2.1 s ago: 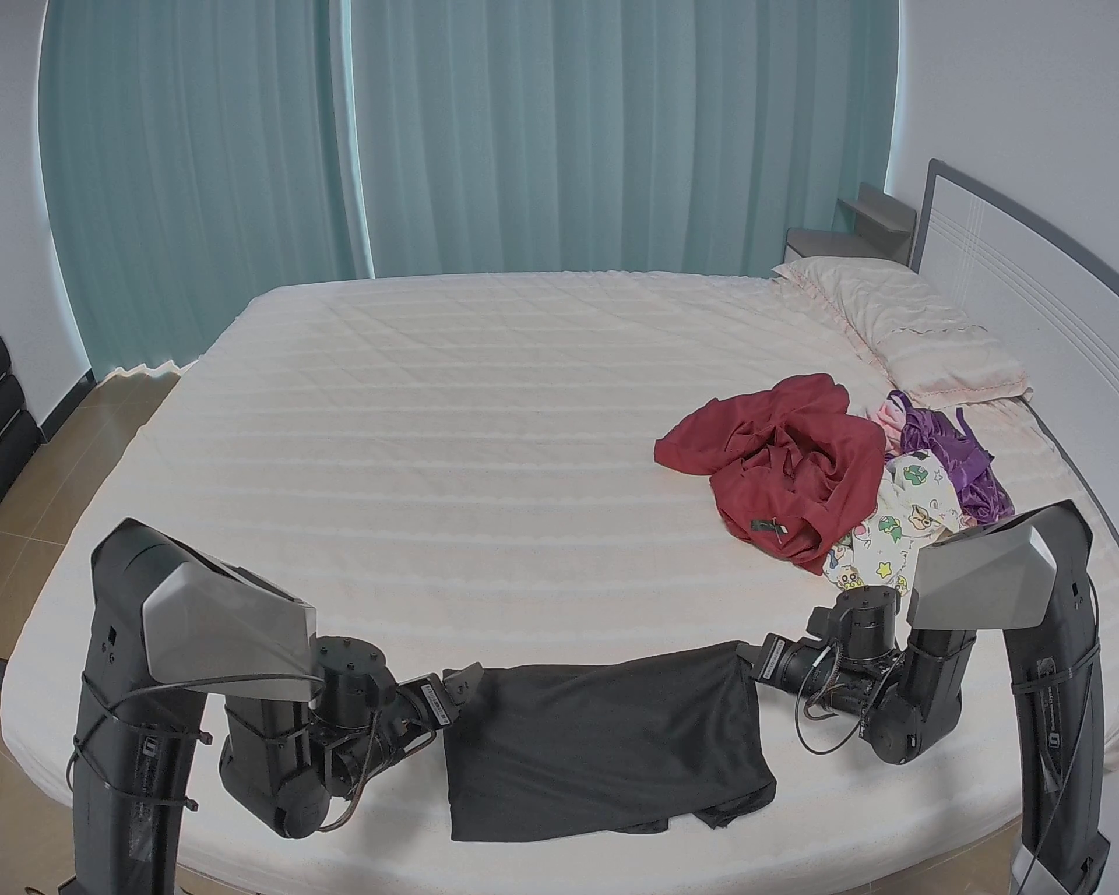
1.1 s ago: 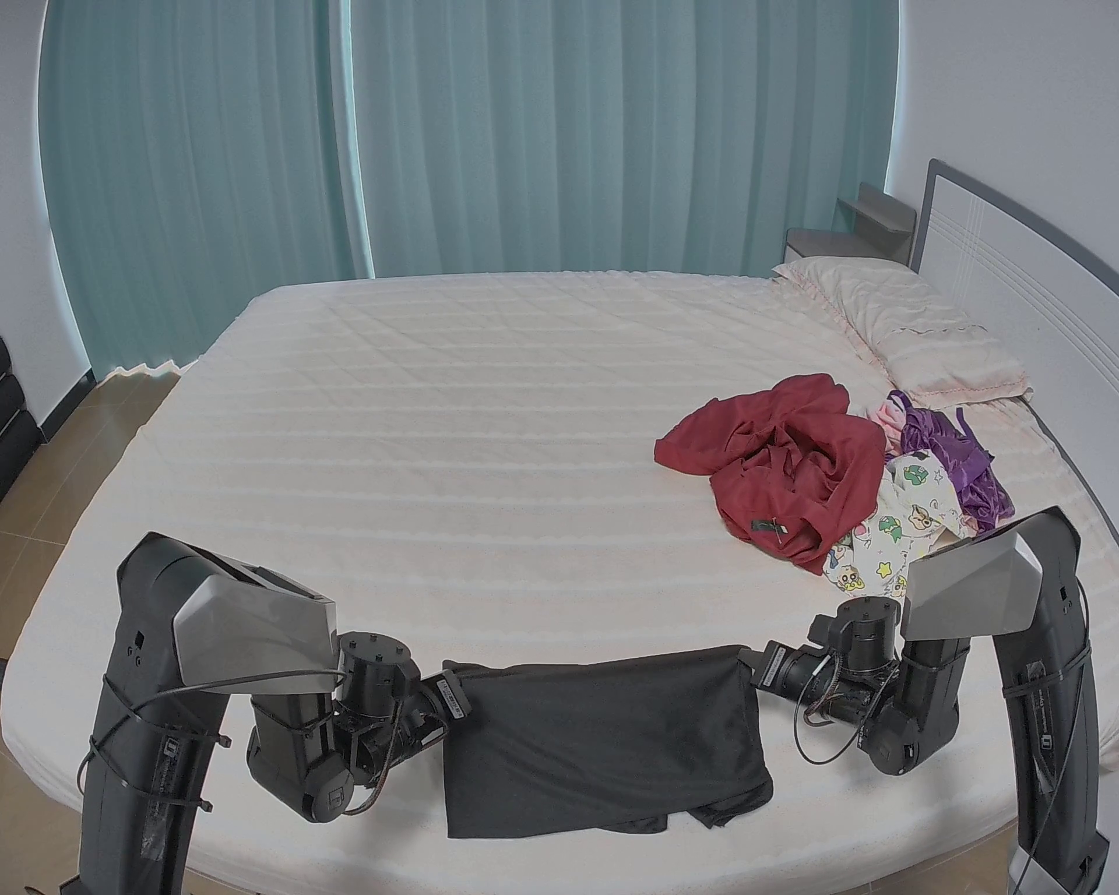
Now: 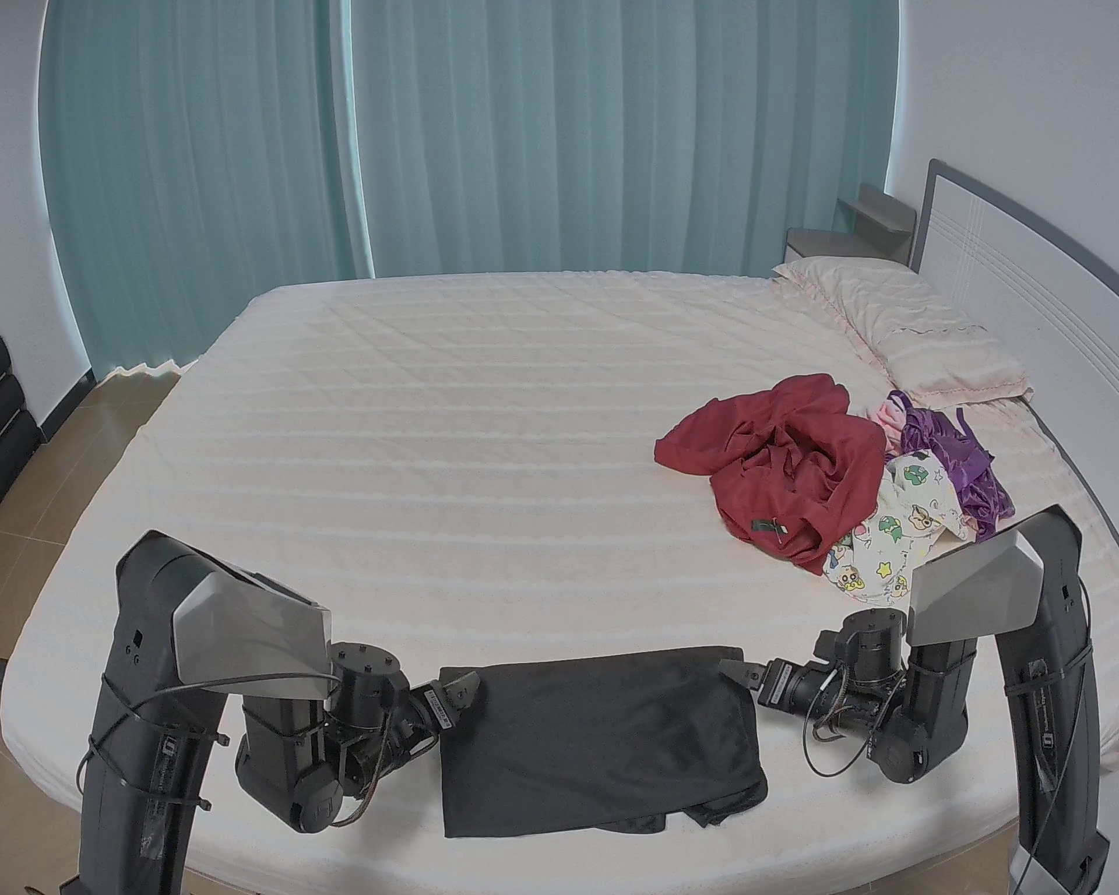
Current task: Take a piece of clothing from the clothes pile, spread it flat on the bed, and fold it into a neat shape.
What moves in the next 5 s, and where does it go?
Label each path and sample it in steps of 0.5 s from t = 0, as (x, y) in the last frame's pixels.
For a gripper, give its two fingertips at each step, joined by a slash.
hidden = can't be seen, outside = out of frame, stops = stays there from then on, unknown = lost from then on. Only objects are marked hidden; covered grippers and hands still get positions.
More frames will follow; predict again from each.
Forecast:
black garment: (600, 743) (600, 743) (600, 743) (600, 743) (598, 743) (596, 744) (588, 746) (567, 745) (538, 736) (547, 728) (558, 723)
robot's left gripper: (405, 700)/(471, 676) (411, 727)/(484, 719) (445, 726)/(516, 722) (428, 722)/(503, 723) (466, 729)/(522, 726) (487, 727)/(494, 727) (481, 731)/(488, 731) (480, 728)/(487, 728) (507, 678)/(514, 676) (570, 640)/(577, 638) (556, 635)/(564, 633)
robot's right gripper: (725, 660)/(776, 678) (702, 710)/(760, 715) (682, 720)/(742, 723) (667, 711)/(729, 713) (666, 718)/(703, 718) (678, 694)/(683, 695) (687, 712)/(692, 712) (676, 710)/(702, 712) (701, 671)/(754, 685) (717, 633)/(767, 652) (719, 629)/(768, 649)

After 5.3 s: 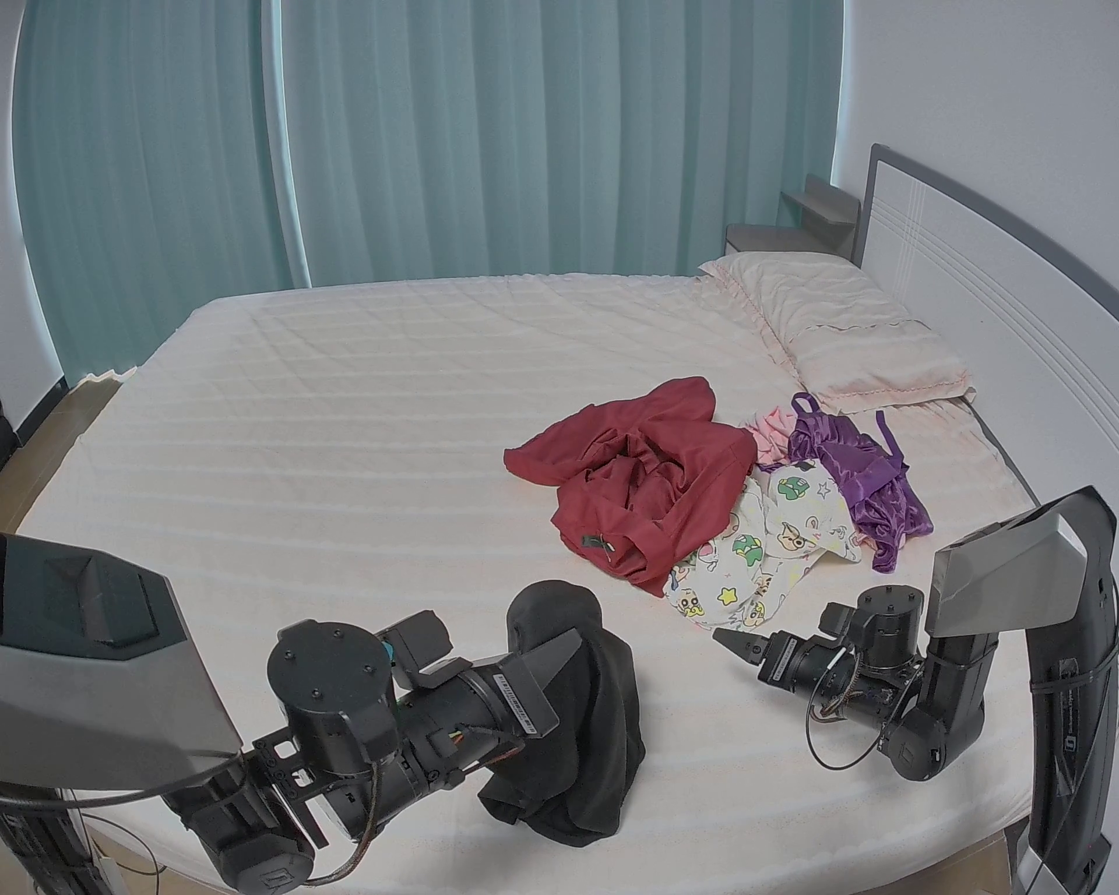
black garment: (565, 720) (551, 722) (542, 727) (572, 722) (614, 704) (663, 710) (589, 755) (566, 768) (550, 776) stops
robot's left gripper: (564, 637)/(572, 635) (574, 646)/(581, 644) (579, 650)/(587, 648) (581, 639)/(589, 636) (618, 612)/(624, 607) (676, 622)/(682, 618) (536, 675)/(542, 671) (423, 734)/(429, 732) (394, 767)/(414, 762) (354, 748)/(415, 715) (404, 731)/(411, 727)

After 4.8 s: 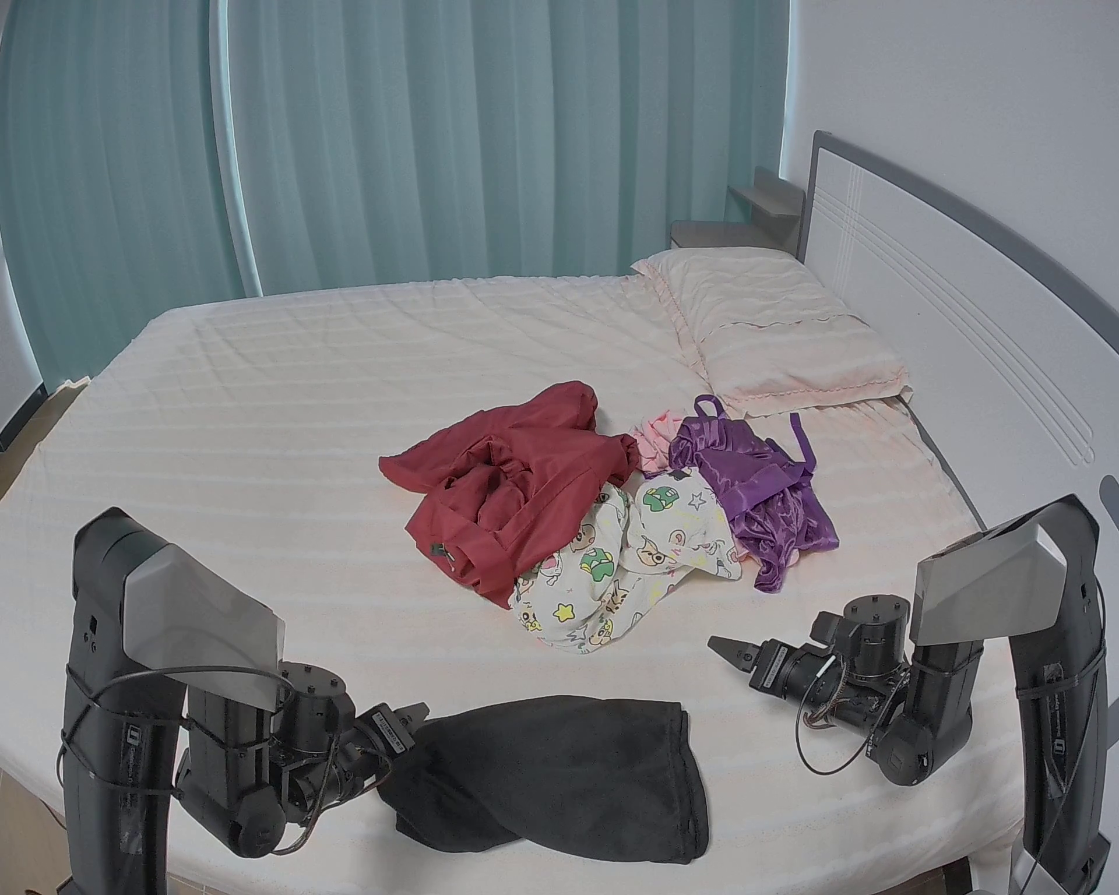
robot's left gripper: (376, 735)/(423, 707) (405, 727)/(409, 724) (402, 716)/(407, 714) (398, 703)/(402, 700) (391, 701)/(396, 699) (369, 700)/(373, 697) stops
robot's right gripper: (714, 638)/(765, 658) (700, 642)/(751, 661) (666, 667)/(722, 685) (625, 688)/(686, 699) (653, 686)/(657, 686) (669, 669)/(672, 670) (628, 680)/(694, 696) (611, 683)/(629, 687) (645, 658)/(649, 658) (621, 672)/(690, 682) (600, 700)/(671, 703)

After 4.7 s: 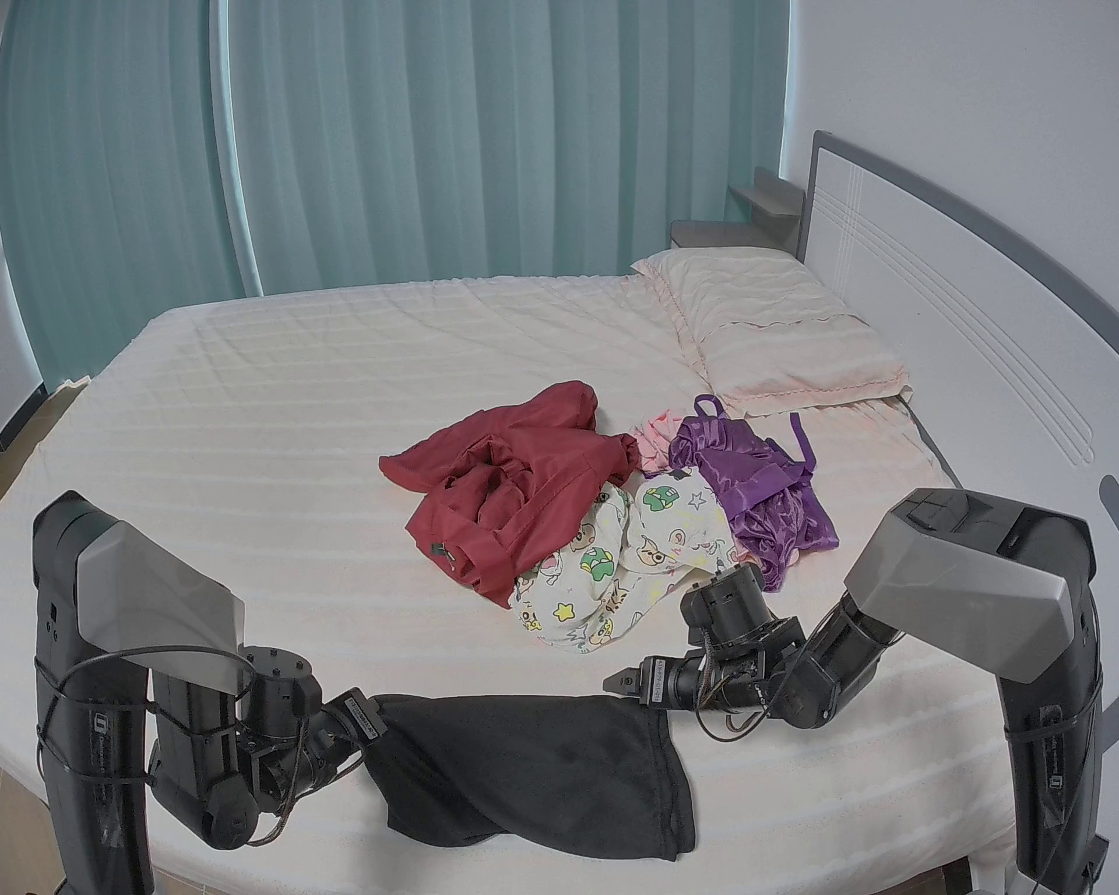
black garment: (532, 769) (533, 767) (533, 762) (537, 759) (535, 762) (538, 727) (539, 707) (539, 703) (537, 706) (535, 714) (535, 715)
robot's left gripper: (368, 706)/(373, 704) (368, 706)/(372, 703) (365, 704)/(369, 702) (367, 711)/(373, 708) (336, 724)/(399, 694) (350, 764)/(413, 739) (357, 773)/(429, 781) (393, 745)/(457, 775) (429, 773)/(434, 777) (419, 800)/(423, 802) (418, 805)/(422, 806)
robot's right gripper: (609, 681)/(681, 689) (621, 704)/(642, 705) (653, 678)/(657, 679) (658, 662)/(662, 663) (623, 658)/(695, 673) (645, 655)/(717, 672) (642, 664)/(715, 678) (637, 670)/(711, 682) (637, 667)/(711, 680) (637, 695)/(711, 697) (639, 735)/(710, 726)

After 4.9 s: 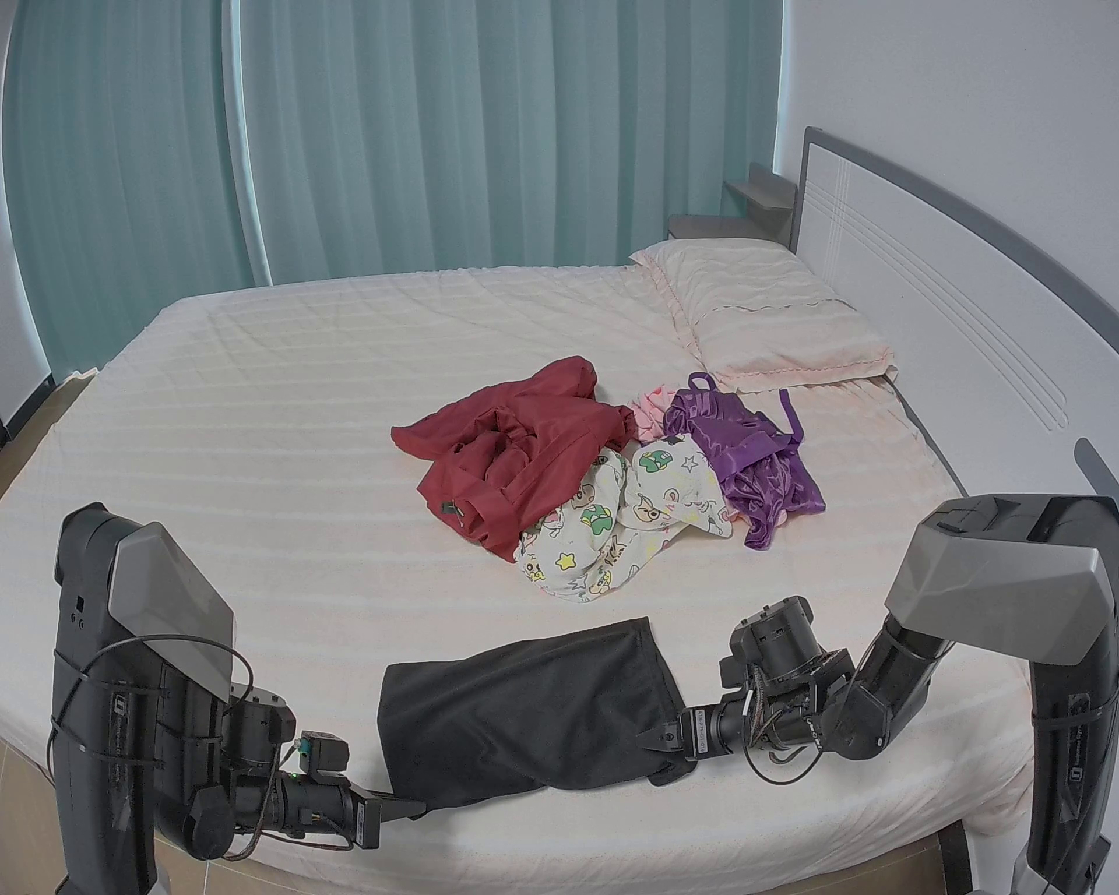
robot's left gripper: (418, 804)/(422, 805) (419, 805)/(422, 807) (409, 809)/(412, 810) (381, 802)/(435, 829) (337, 750)/(393, 757) (250, 623)/(297, 600) (149, 643)/(200, 628) (97, 718)/(153, 729) (45, 738)/(112, 764) (38, 737)/(113, 771) (55, 746)/(136, 791)
robot's right gripper: (642, 735)/(712, 727) (652, 738)/(693, 732) (685, 740)/(690, 740) (655, 743)/(728, 729) (711, 682)/(782, 681) (843, 563)/(909, 581) (1015, 600)/(1055, 607) (1048, 730)/(1091, 714) (1062, 741)/(1115, 710) (1047, 762)/(1110, 704) (1070, 735)/outside

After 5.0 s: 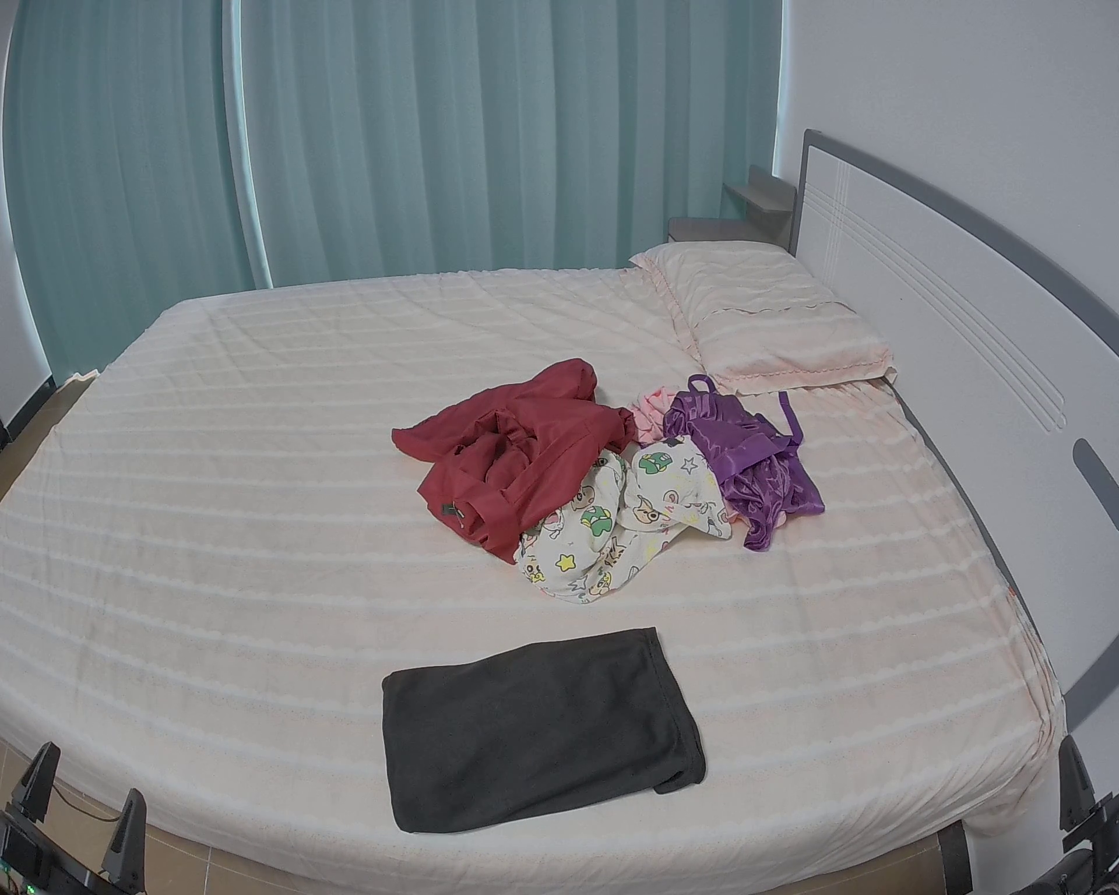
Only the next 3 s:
robot's right gripper: (1070, 735)/outside (1077, 731)/outside (1087, 718)/outside (1063, 742)/outside (1055, 751)/(1111, 706) (1047, 758)/(1106, 718) (1047, 758)/(1106, 718)

